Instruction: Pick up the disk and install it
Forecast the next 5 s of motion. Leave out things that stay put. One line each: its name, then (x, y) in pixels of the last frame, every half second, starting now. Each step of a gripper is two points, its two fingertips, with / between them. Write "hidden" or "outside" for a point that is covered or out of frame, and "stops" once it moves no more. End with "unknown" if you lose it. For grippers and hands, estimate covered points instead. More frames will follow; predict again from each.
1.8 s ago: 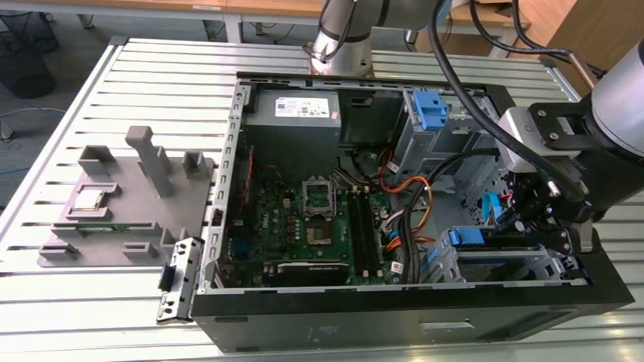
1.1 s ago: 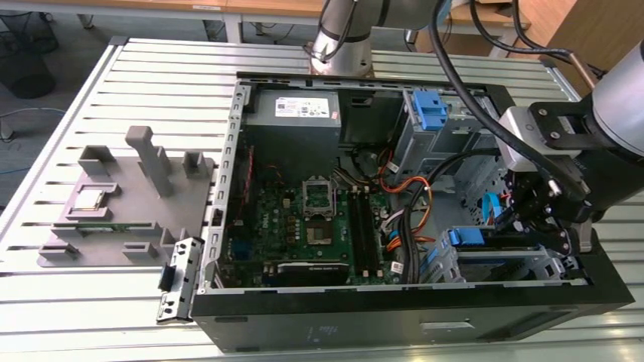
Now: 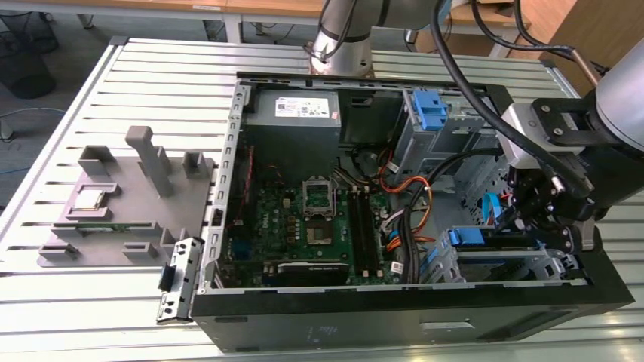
orange-wired SATA power cable: (500, 208) (500, 208) (501, 208) (504, 206) (507, 205) (509, 203) stops

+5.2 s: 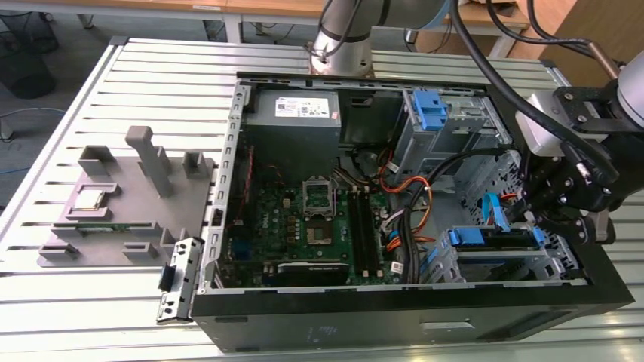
black robot gripper: (507, 213)/(513, 220) (506, 212)/(512, 219) (506, 212)/(512, 219) (505, 208)/(514, 222) (503, 204)/(517, 225) (504, 203)/(518, 226) (505, 201)/(519, 224) (506, 198)/(520, 221) (505, 196)/(519, 218) (506, 193)/(520, 215) (508, 191)/(522, 213)

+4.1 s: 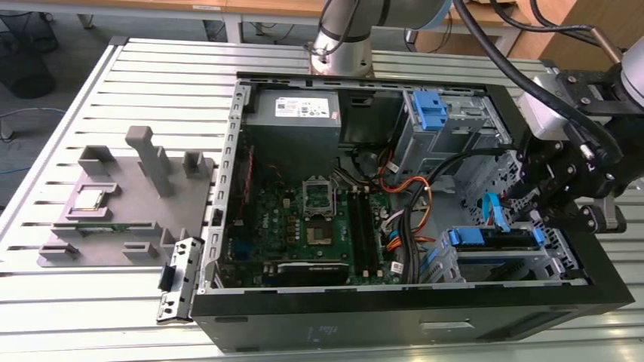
black robot gripper: (505, 195)/(519, 217) (507, 193)/(521, 215) (508, 191)/(522, 212) (510, 188)/(523, 210) (512, 186)/(525, 207) (516, 185)/(529, 205) (522, 184)/(534, 204) (523, 185)/(535, 205) (523, 187)/(535, 206) stops

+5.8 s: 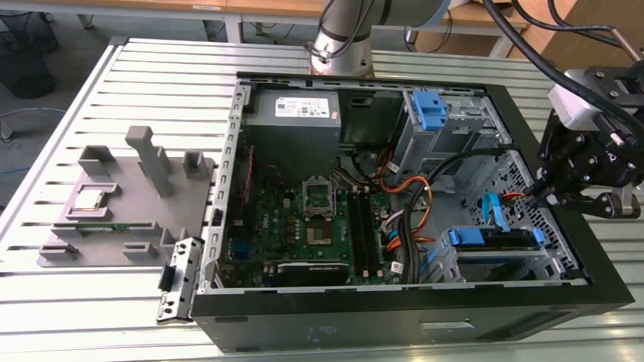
orange-wired SATA power cable: (516, 195) (516, 195) (516, 195) (515, 195) (513, 196) (512, 198) (511, 202) (511, 204) (511, 206) stops
black robot gripper: (525, 192)/(530, 198) (525, 192)/(530, 198) (524, 192)/(530, 198) (523, 193)/(528, 199) (521, 195)/(526, 201) (520, 198)/(525, 204) (520, 204)/(525, 210) (519, 207)/(524, 213) (518, 210)/(523, 216) (516, 214)/(521, 220) (514, 215)/(519, 222)

